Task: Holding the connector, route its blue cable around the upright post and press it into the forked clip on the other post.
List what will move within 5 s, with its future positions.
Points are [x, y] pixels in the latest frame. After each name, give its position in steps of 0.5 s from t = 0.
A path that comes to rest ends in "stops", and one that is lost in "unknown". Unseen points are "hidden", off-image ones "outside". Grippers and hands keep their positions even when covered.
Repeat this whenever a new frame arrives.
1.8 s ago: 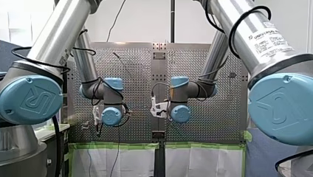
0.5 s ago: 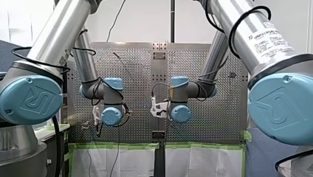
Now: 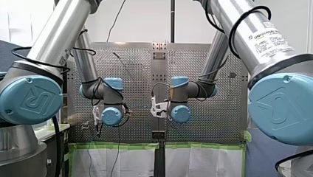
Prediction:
robot's right gripper: [168, 104] [168, 104] [168, 104] [168, 104] [168, 104] [168, 104] [168, 104] [168, 104] [168, 104] [168, 104] [162, 112]

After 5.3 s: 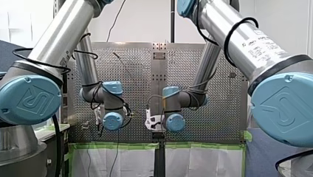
thin blue cable with connector: [118, 140] [121, 137] [122, 132] [121, 125] [117, 117] [107, 107] [99, 98] [98, 92] [99, 88] [100, 90] [99, 92]
robot's left gripper: [125, 107] [127, 101] [126, 94] [123, 86] [118, 79] [111, 69] [100, 53] [102, 43] [103, 42] [103, 47] [103, 54]
robot's right gripper: [162, 121] [162, 116] [163, 104] [161, 85] [156, 71] [152, 62] [151, 54] [151, 46] [154, 38] [154, 41] [154, 49]

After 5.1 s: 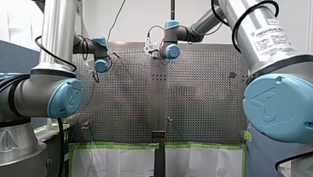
thin blue cable with connector: [99, 93] [101, 95] [102, 97] [103, 97] [104, 97] [106, 97] [109, 96] [111, 95] [116, 95] [121, 95] [125, 95]
robot's left gripper: [104, 56] [104, 60] [107, 68] [109, 67] [109, 67] [108, 69] [110, 73] stops
robot's right gripper: [154, 51] [157, 63] [159, 71] [159, 76] [162, 83] [170, 91] [184, 98] [194, 104] [198, 113] [204, 132] [209, 142]

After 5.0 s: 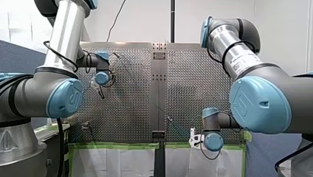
thin blue cable with connector: [125, 95] [125, 97] [123, 98] [122, 99] [121, 99] [121, 99] [120, 99] [120, 99] [120, 98] stops
robot's left gripper: [110, 75] [112, 76] [118, 82] [119, 86] [117, 89] [116, 89] [114, 86] [110, 83] [104, 68] [98, 57] [92, 54]
robot's right gripper: [209, 142] [207, 147] [206, 151] [205, 150] [205, 149] [205, 150] [205, 150] [205, 149] [202, 138] [200, 134] [199, 135]

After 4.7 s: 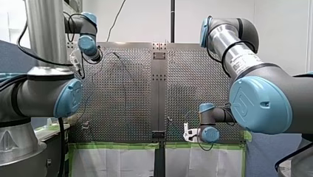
robot's left gripper: [96, 58] [90, 48] [97, 40] [102, 45] [102, 49] [102, 49] [99, 48] [104, 50] [106, 56] [103, 56] [104, 54]

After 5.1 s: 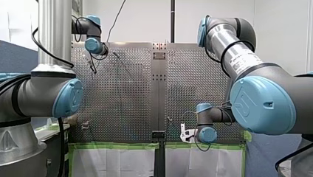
robot's left gripper: [103, 51] [105, 42] [107, 44] [106, 45] [103, 45] [104, 49] [105, 55] [106, 58] [107, 62] [105, 62] [104, 65]

